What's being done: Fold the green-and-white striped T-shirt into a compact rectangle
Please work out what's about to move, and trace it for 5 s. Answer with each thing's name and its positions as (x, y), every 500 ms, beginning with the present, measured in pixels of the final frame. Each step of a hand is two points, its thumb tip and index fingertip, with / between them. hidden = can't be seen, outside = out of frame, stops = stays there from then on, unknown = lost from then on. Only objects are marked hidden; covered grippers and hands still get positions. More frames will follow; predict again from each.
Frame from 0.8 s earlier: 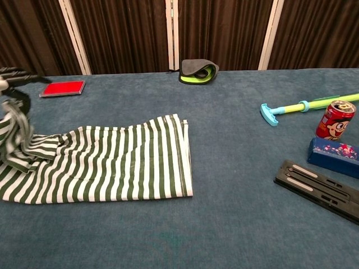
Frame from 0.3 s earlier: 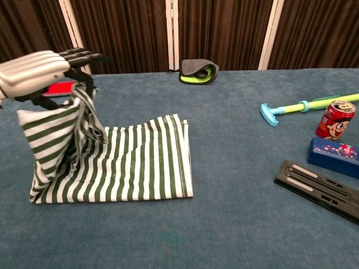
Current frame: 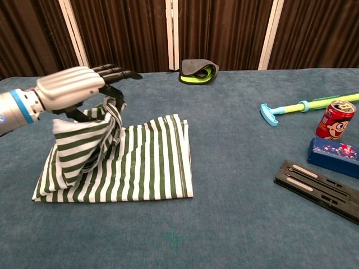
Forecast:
green-and-white striped T-shirt: (117, 157) (125, 160) stops
five-fingered robot hand: (98, 120)/(119, 109) (132, 126)/(149, 117) (148, 132)/(162, 124) (156, 134)/(190, 80) (142, 120)/(175, 56) (133, 151)/(174, 99) (155, 152)/(191, 100) (170, 163)/(207, 110) (168, 130)/(202, 66) (68, 93)/(96, 13) outside

